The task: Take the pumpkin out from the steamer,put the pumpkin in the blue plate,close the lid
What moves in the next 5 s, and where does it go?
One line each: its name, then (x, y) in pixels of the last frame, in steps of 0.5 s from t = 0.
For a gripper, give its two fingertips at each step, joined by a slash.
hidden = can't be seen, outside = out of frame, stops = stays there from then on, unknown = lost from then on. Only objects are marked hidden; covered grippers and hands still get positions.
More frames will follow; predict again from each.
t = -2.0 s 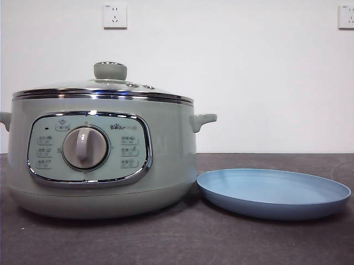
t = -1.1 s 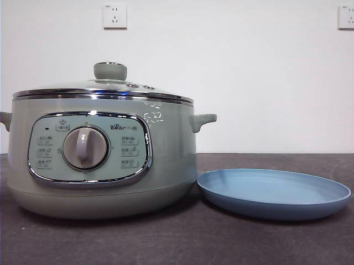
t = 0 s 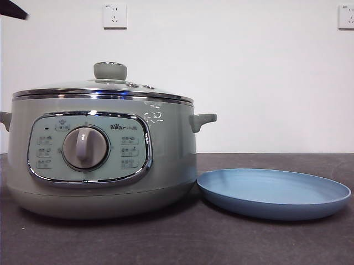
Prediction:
glass steamer lid with knob: (103, 84) (103, 84) (103, 84) (103, 84) (92, 54) hidden hidden hidden hidden (53, 1) (53, 1)
small orange pumpkin: hidden hidden hidden hidden hidden hidden hidden hidden (184, 56) (250, 117) (272, 164)
left gripper: (27, 17)/(58, 0) (81, 42)/(118, 19) (95, 79)/(136, 74) (99, 79)/(130, 76) (83, 41)/(113, 37) outside outside outside outside outside outside
right gripper: outside outside outside outside (290, 0)/(319, 14) (210, 9)/(245, 42) (103, 71)/(151, 89) (91, 143)/(138, 141) (158, 53)/(207, 54) (222, 118)/(273, 112) (243, 167)/(295, 157)

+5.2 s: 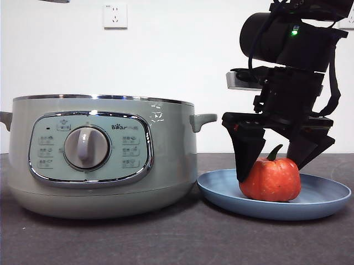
glass steamer lid with knob: (53, 1) (54, 17) (90, 56) (103, 81) (103, 84) stops
left gripper: outside outside (84, 43)/(114, 41) (99, 76)/(128, 74) (99, 77)/(128, 76) (97, 78)/(127, 77) (87, 66)/(121, 64) (55, 3)/(92, 1) outside outside outside
right gripper: (241, 181)/(293, 171) (245, 103)/(299, 108) (277, 9)/(328, 19) (301, 0)/(347, 3) (301, 0)/(347, 3) (301, 0)/(347, 3) (301, 0)/(346, 3) (296, 0)/(341, 1) outside outside outside

